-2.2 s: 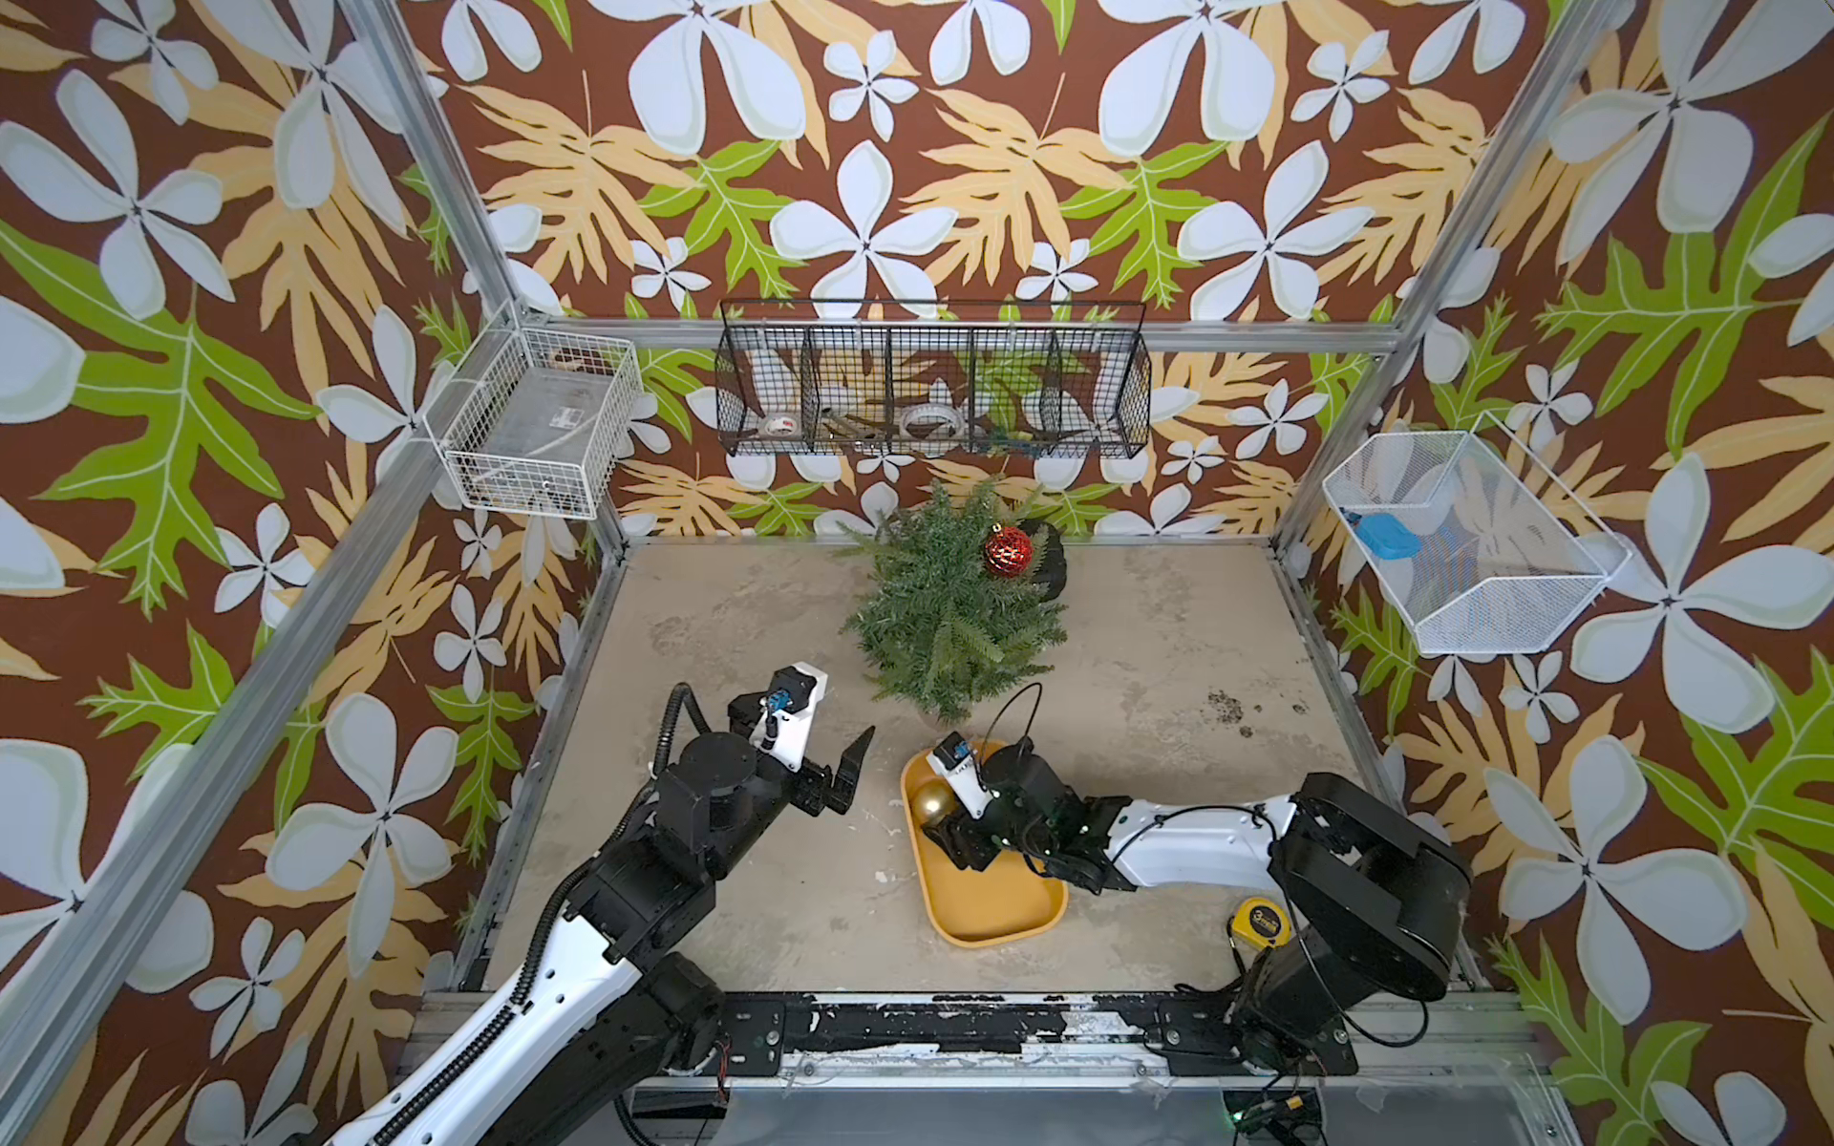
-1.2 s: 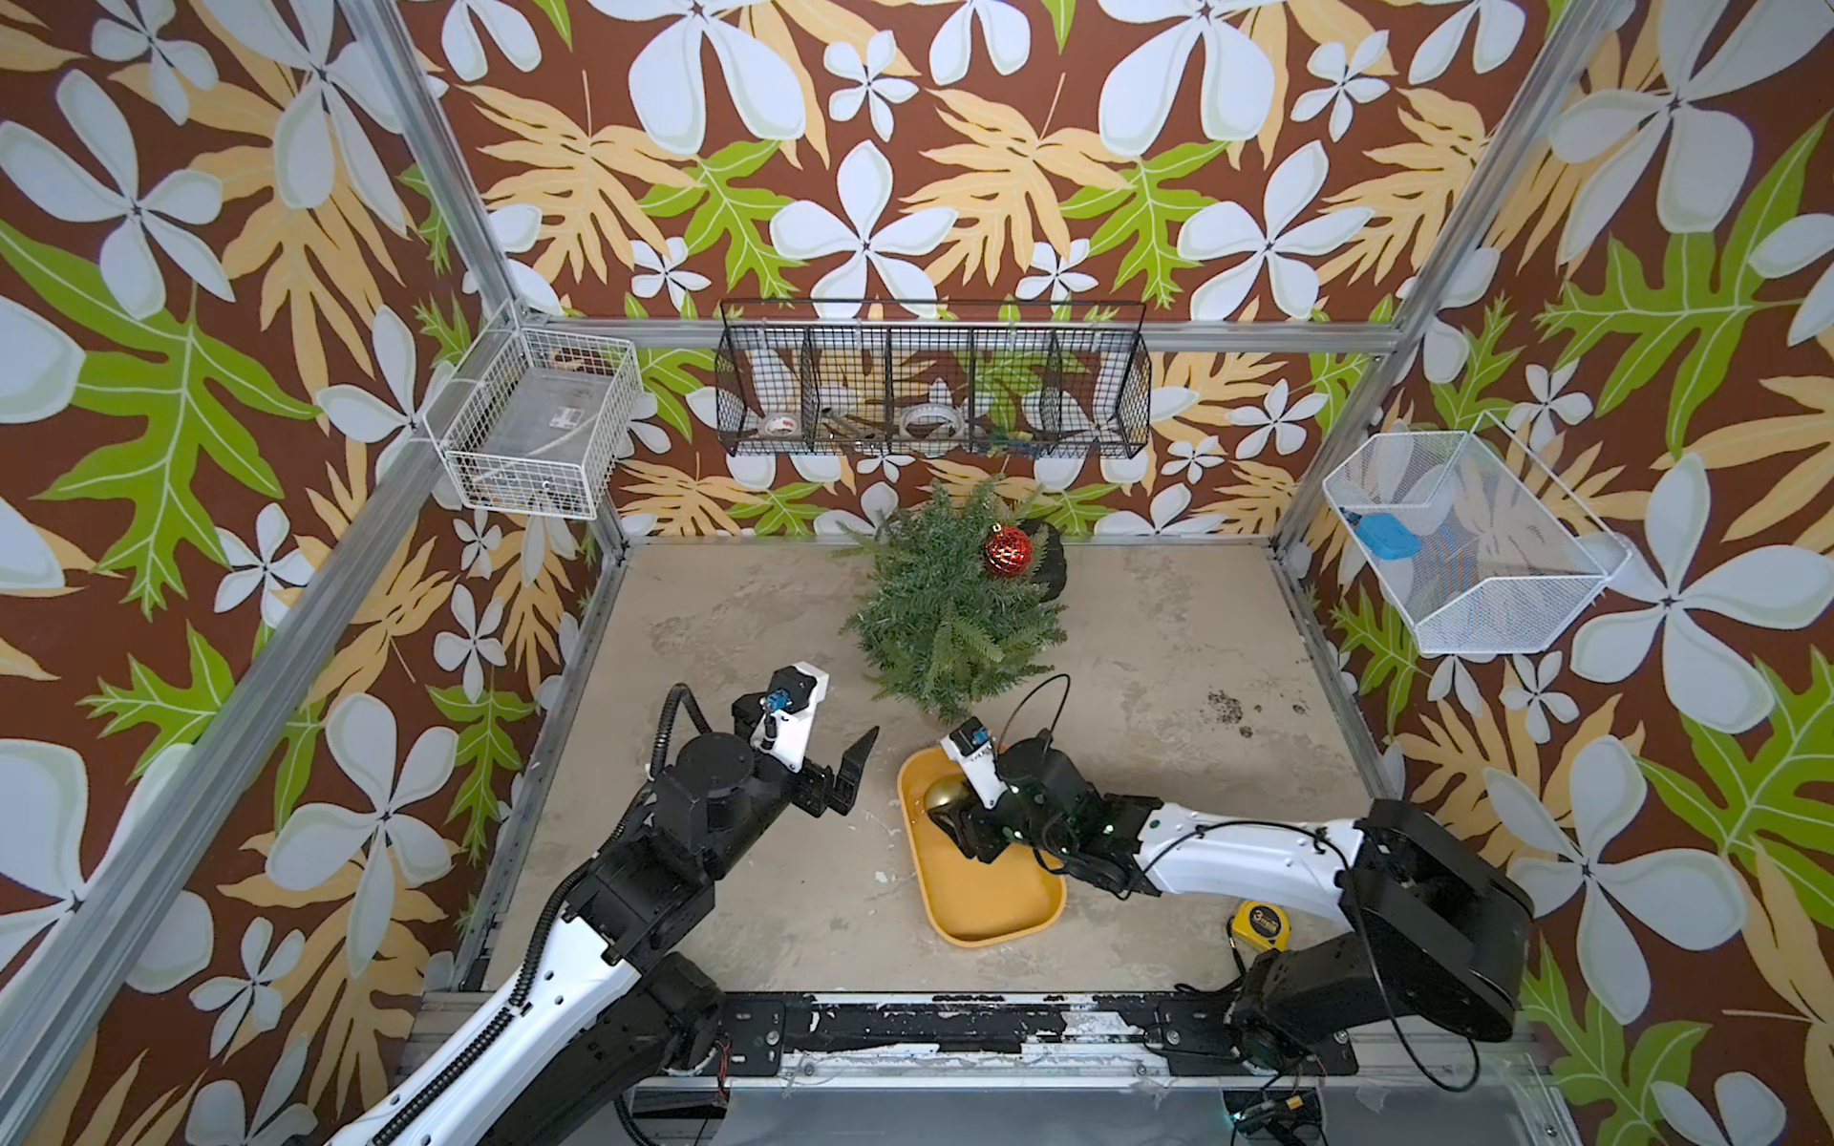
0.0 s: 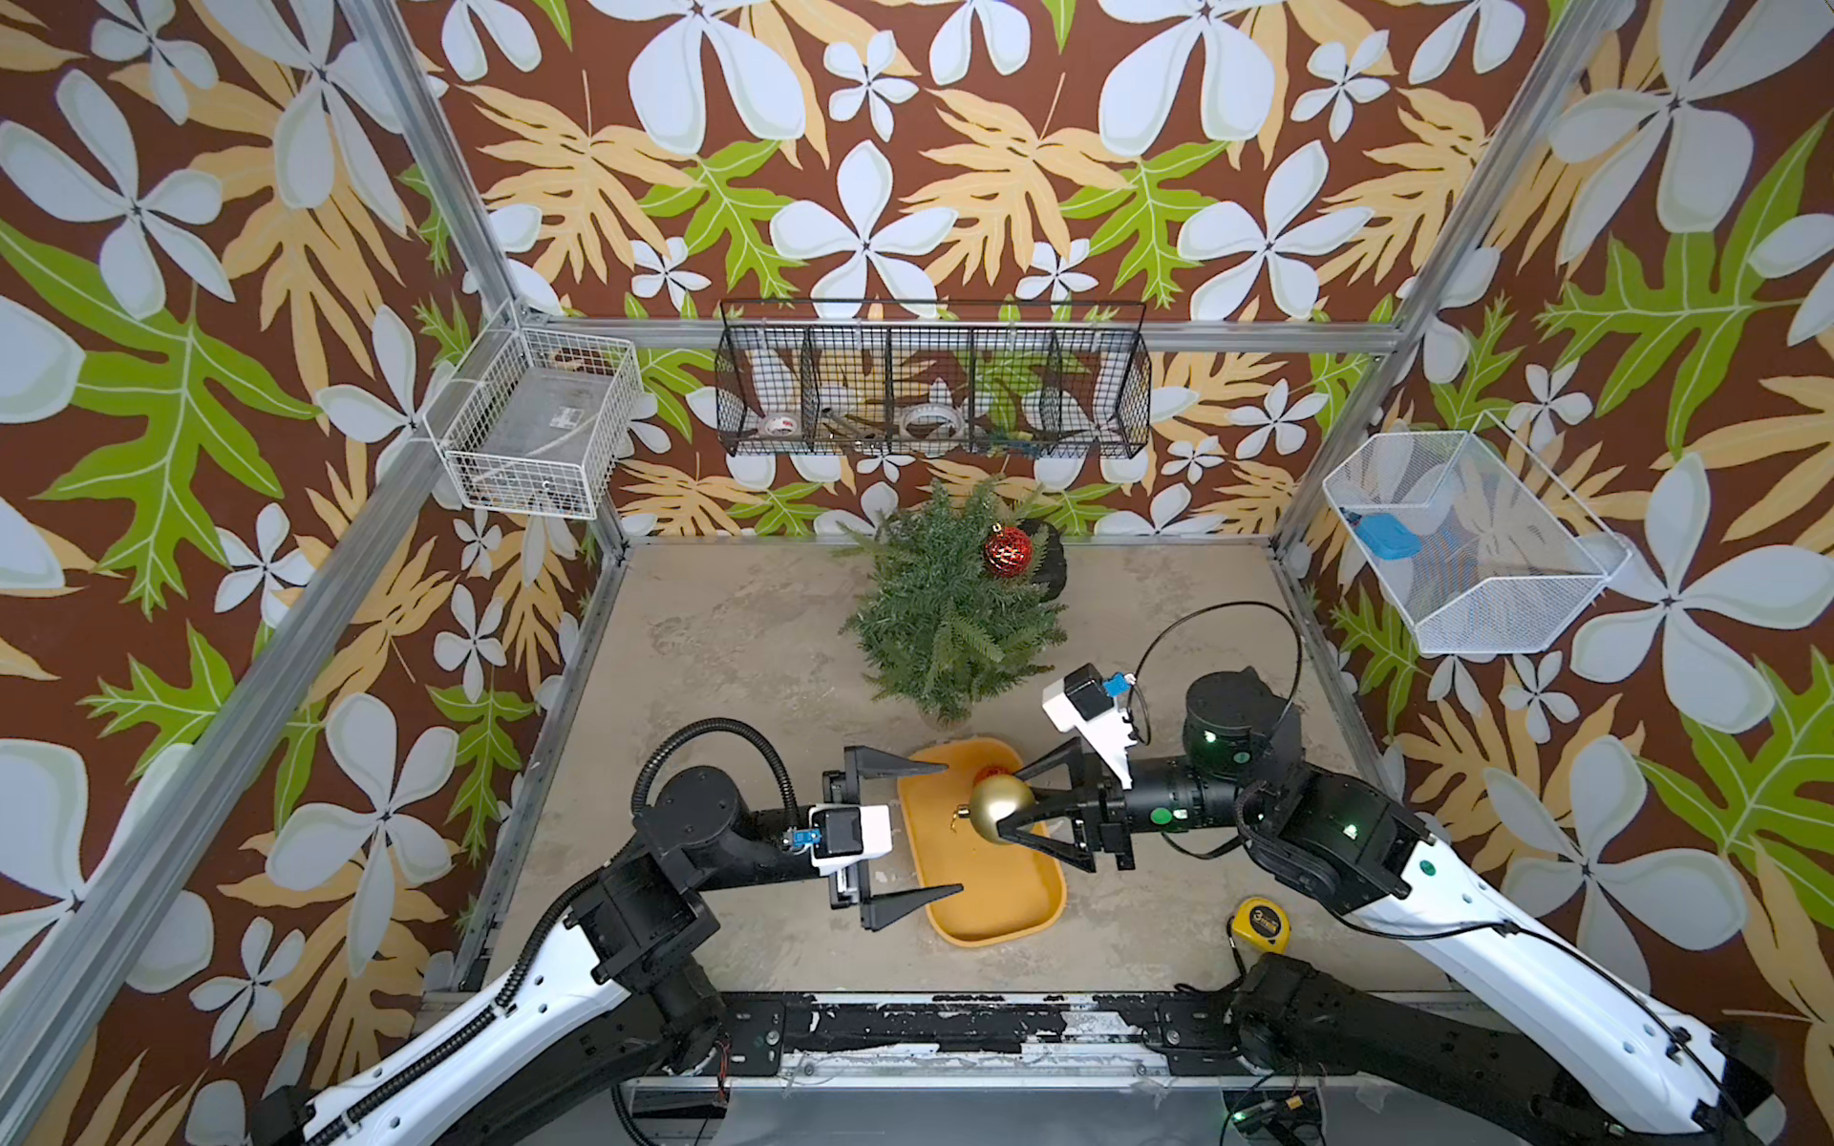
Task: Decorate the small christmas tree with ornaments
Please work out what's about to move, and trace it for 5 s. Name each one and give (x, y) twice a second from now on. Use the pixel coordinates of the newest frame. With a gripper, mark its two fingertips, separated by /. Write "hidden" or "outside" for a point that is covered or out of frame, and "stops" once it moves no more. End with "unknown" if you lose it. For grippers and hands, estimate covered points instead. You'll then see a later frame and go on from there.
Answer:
gold ball ornament: (1000, 805) (1000, 819) (1000, 822) (1000, 822) (1000, 819) (1000, 814) (1012, 789) (1035, 753) (1045, 751) (1048, 757) (1049, 739)
robot's left gripper: (948, 770)/(961, 882) (976, 764)/(1000, 861) (991, 780)/(1007, 862) (994, 792)/(1006, 860) (996, 792)/(1008, 859) (995, 785)/(1009, 852) (975, 760)/(1001, 860) (949, 748)/(986, 825) (983, 761)/(1002, 805) (997, 775)/(1005, 795) (1005, 758)/(1006, 761)
robot's right gripper: (999, 827)/(1004, 788) (1001, 839)/(1000, 804) (1001, 841)/(1000, 807) (1002, 844)/(1000, 806) (998, 840)/(995, 804) (997, 839)/(995, 806) (1001, 820)/(1004, 787) (1027, 766)/(1033, 731) (1041, 782)/(1040, 741) (1042, 786)/(1041, 745) (1033, 767)/(1039, 732)

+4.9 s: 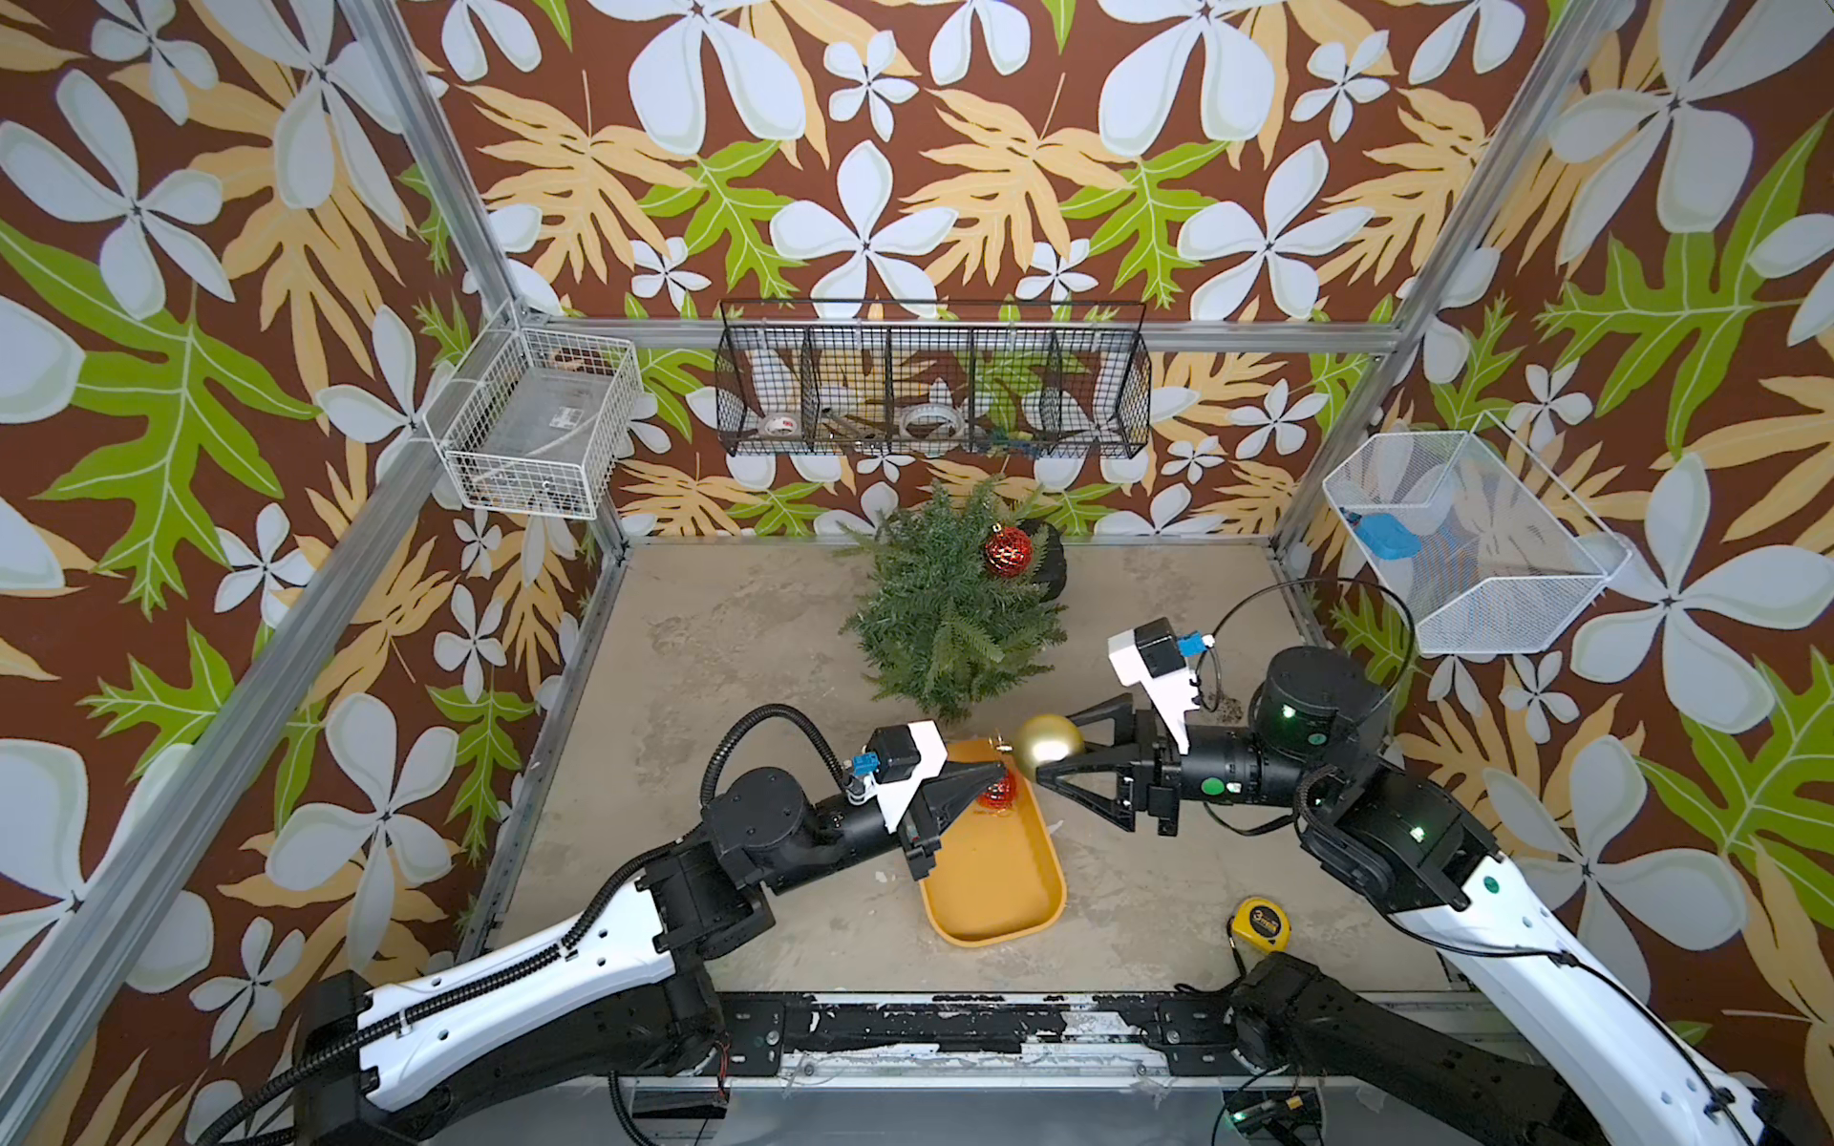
gold ball ornament: (1046, 748) (1070, 683) (1080, 653) (1077, 649) (1076, 644) (1072, 642) (1069, 637) (1074, 654) (1071, 663) (1060, 685) (1041, 697)
robot's left gripper: (1002, 766)/(1003, 769) (1018, 723)/(1019, 725) (1029, 679)/(1031, 681) (1023, 660)/(1025, 662) (1030, 669)/(1032, 670) (1030, 670)/(1031, 672) (1026, 663)/(1028, 664) (1022, 665)/(1024, 667) (1012, 663)/(1015, 665) (985, 643)/(1013, 668) (934, 643)/(972, 672)
robot's right gripper: (1038, 772)/(1042, 735) (1055, 699)/(1069, 680) (1065, 665)/(1081, 647) (1062, 660)/(1079, 643) (1065, 659)/(1083, 642) (1059, 659)/(1078, 643) (1057, 651)/(1077, 636) (1058, 664)/(1079, 650) (1055, 673)/(1076, 659) (1055, 684)/(1082, 663) (1070, 701)/(1097, 680)

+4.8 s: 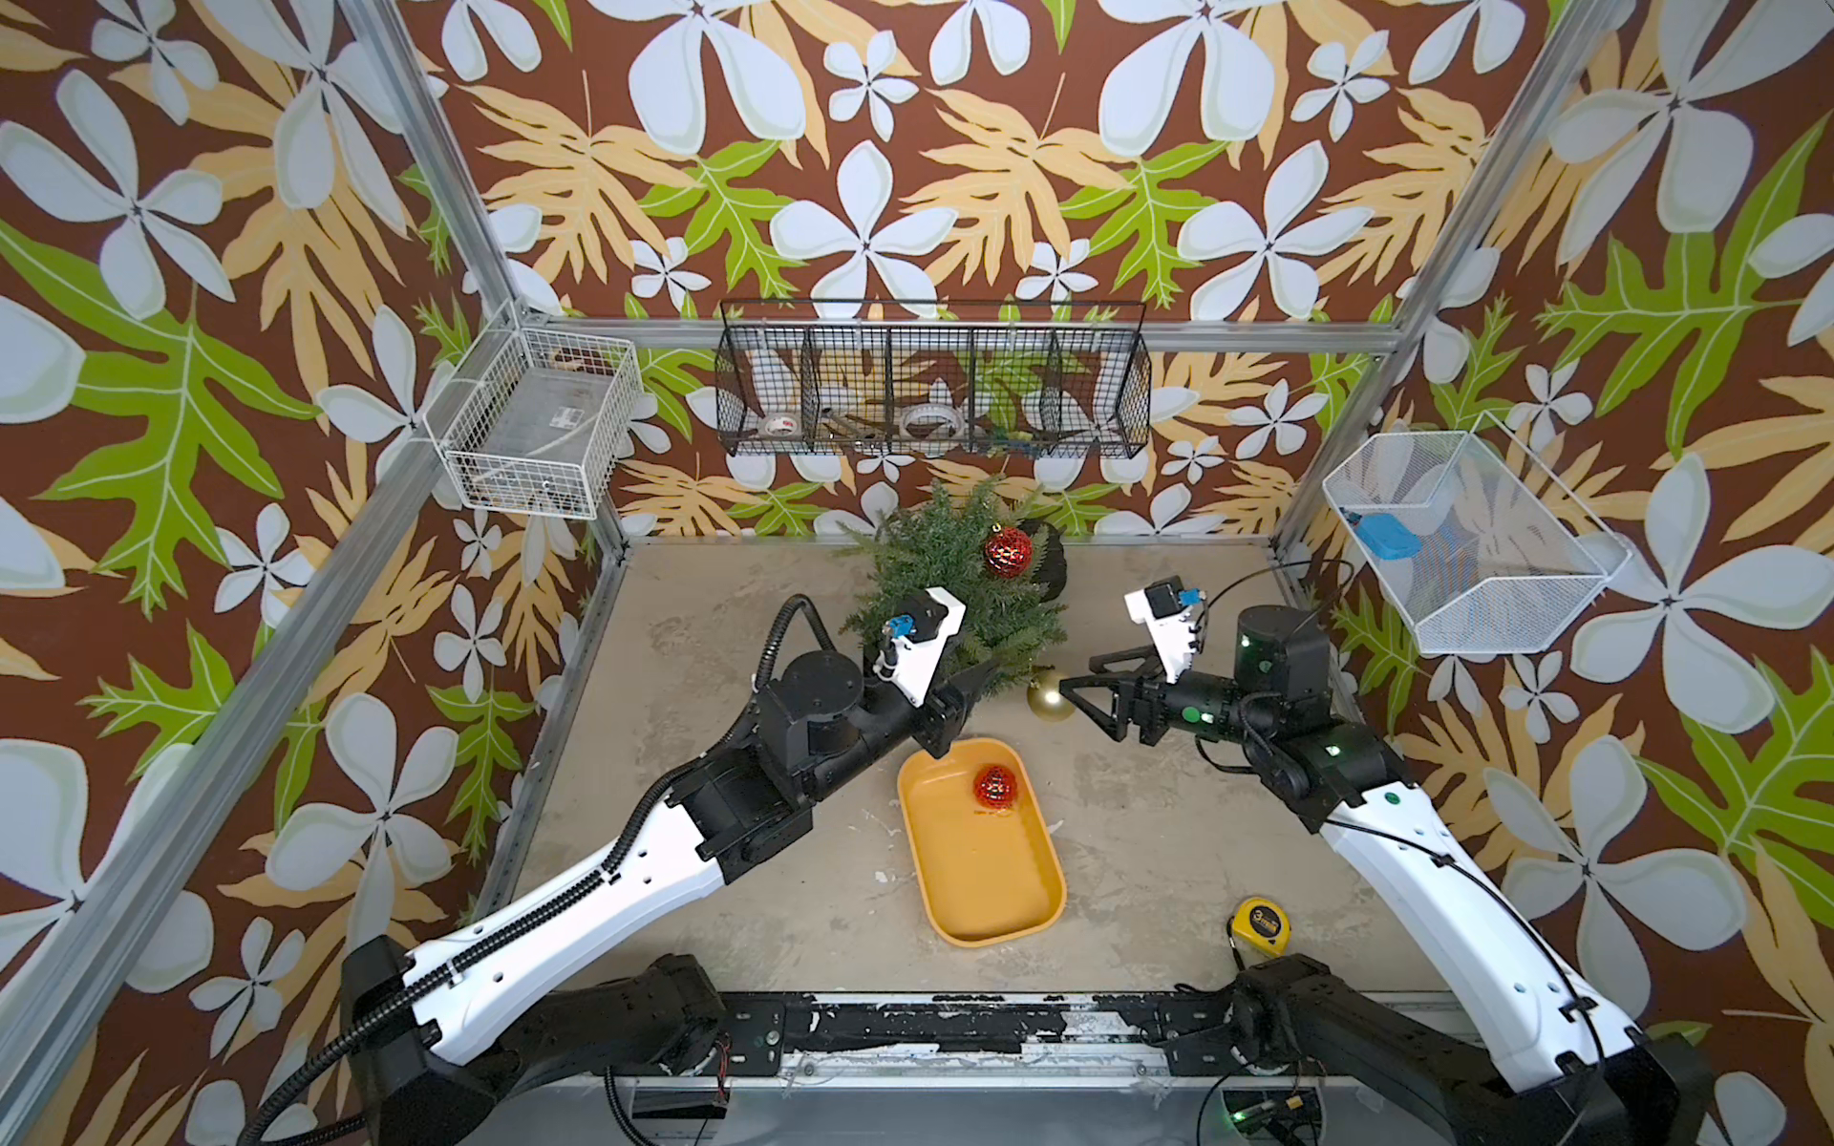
red patterned ball ornament: (991, 785) (991, 785) (991, 785) hidden hidden hidden hidden (989, 762) (995, 753) stops
robot's left gripper: (965, 633)/(998, 660) (884, 664)/(924, 690) (828, 691)/(868, 712) (831, 695)/(870, 718) (832, 696)/(870, 719) (833, 696)/(871, 719) (833, 697)/(871, 719) (847, 706)/(883, 734) (922, 744)/(960, 823) (958, 718)/(1010, 798) (983, 718)/(1023, 781)
robot's right gripper: (1061, 686)/(1090, 665) (1045, 755)/(1072, 733) (987, 827)/(1027, 806) (965, 798)/(1001, 774) (966, 812)/(1006, 783) (932, 799)/(979, 777) (935, 794)/(972, 778) (963, 785)/(1002, 773) (976, 757)/(1005, 748) (991, 764)/(1014, 755) (990, 767)/(1010, 758)

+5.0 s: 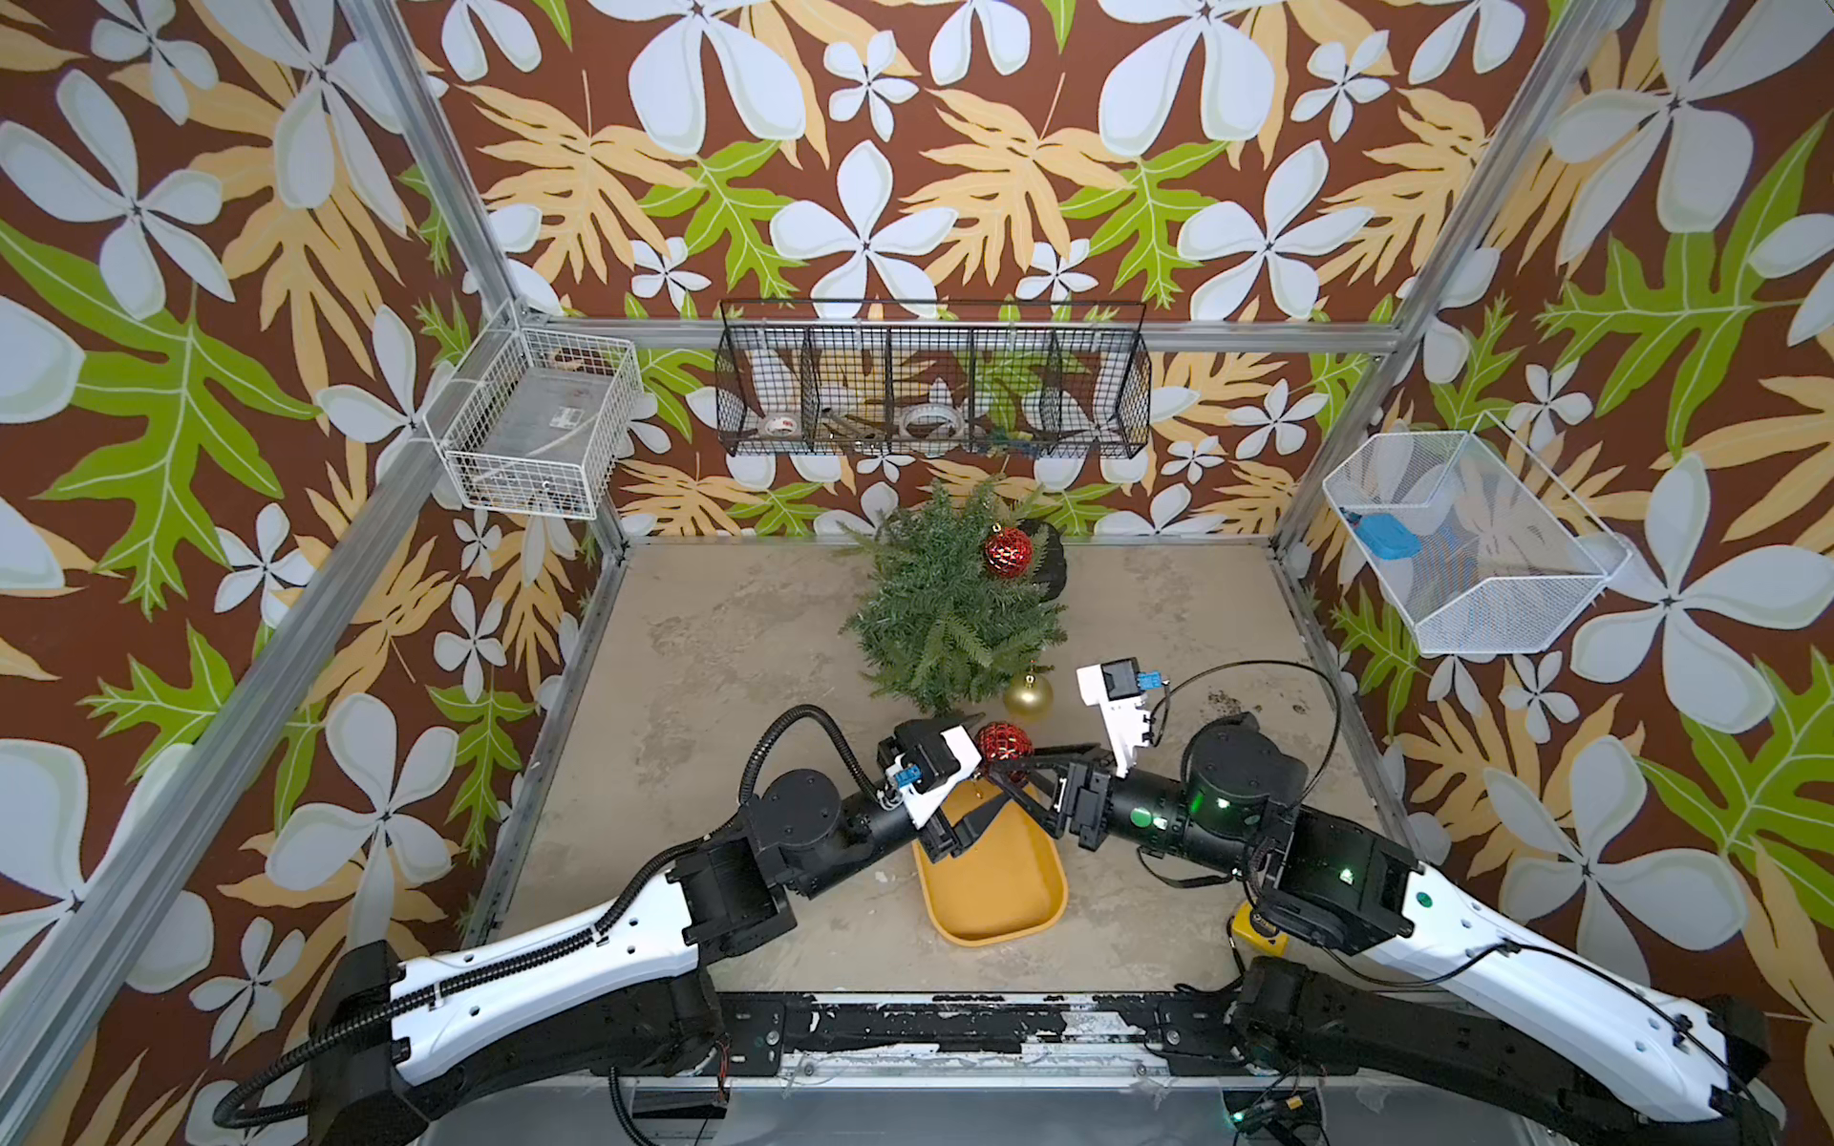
red patterned ball ornament: (1003, 751) (1004, 756) (990, 795) (994, 830) (994, 834) (1021, 780) (1027, 725) (1011, 682) (989, 658) stops
robot's left gripper: (984, 718)/(1024, 780) (994, 727)/(1026, 779) (980, 769)/(1001, 835) (997, 799)/(1009, 870) (996, 795)/(1010, 874) (953, 747)/(987, 850) (864, 641)/(926, 692) (810, 559)/(862, 584) (857, 573)/(879, 601) (927, 620)/(936, 650) (934, 630)/(940, 648)
robot's right gripper: (990, 768)/(1010, 758) (993, 769)/(1016, 757) (1018, 792)/(1030, 753) (979, 856)/(978, 813) (979, 855)/(978, 822) (1001, 802)/(1011, 768) (1015, 735)/(1047, 694) (980, 700)/(1016, 651) (959, 670)/(997, 621) stops

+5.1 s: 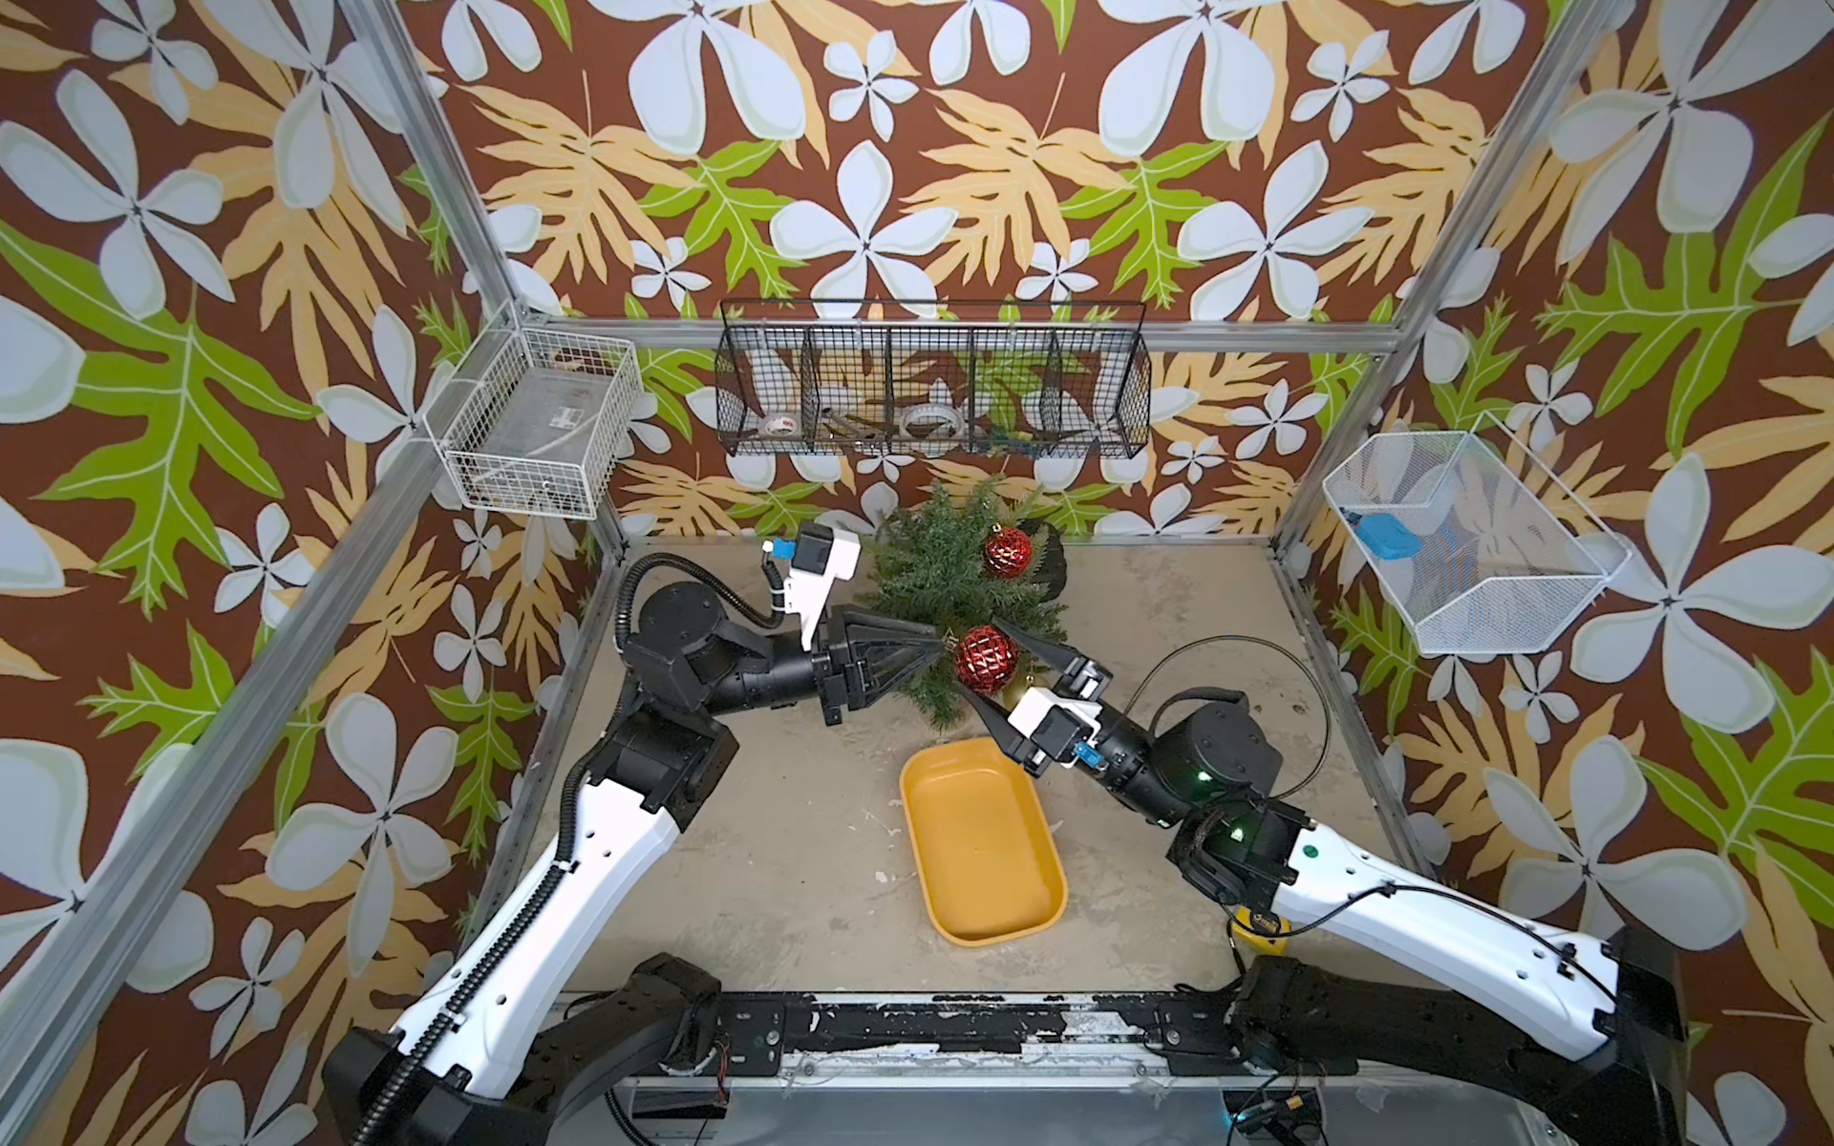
robot's left gripper: (935, 633)/(939, 645) (927, 627)/(928, 628) (918, 634)/(919, 636) (910, 658)/(911, 659) (908, 656)/(910, 657) (909, 656)/(911, 657) (908, 662)/(909, 663) (909, 669)/(911, 670) (910, 663)/(911, 664) (911, 638)/(913, 639) (913, 638)/(914, 640)

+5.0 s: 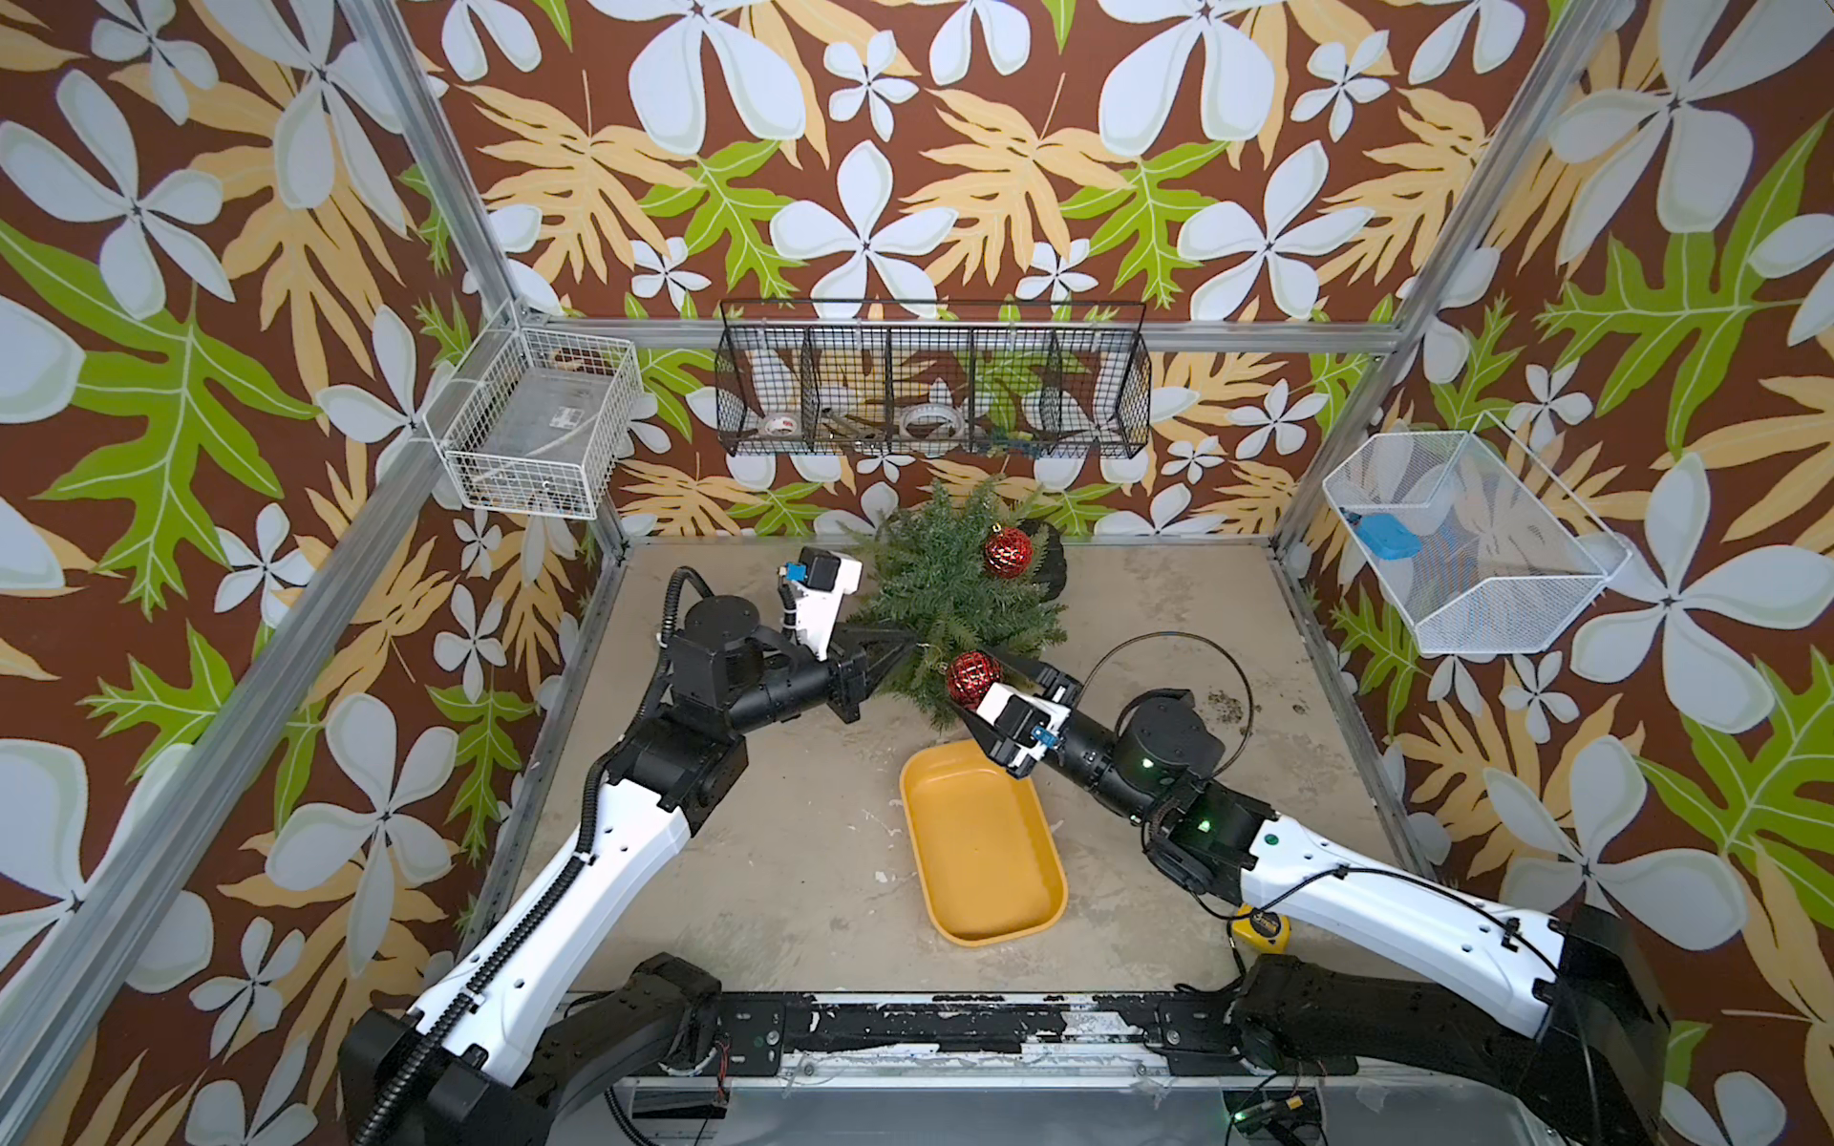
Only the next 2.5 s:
red patterned ball ornament: (971, 679) (974, 688) (974, 693) (937, 709) stops
robot's left gripper: (913, 638)/(914, 640) (916, 649)/(918, 650) (890, 628)/(919, 647) (878, 623)/(912, 644) (820, 652)/(869, 668) (732, 724)/(807, 720)
robot's right gripper: (948, 695)/(977, 649) (951, 704)/(980, 658) (951, 713)/(978, 667) (949, 724)/(988, 660) (1024, 676)/(1084, 623) (1170, 708)/(1248, 711)

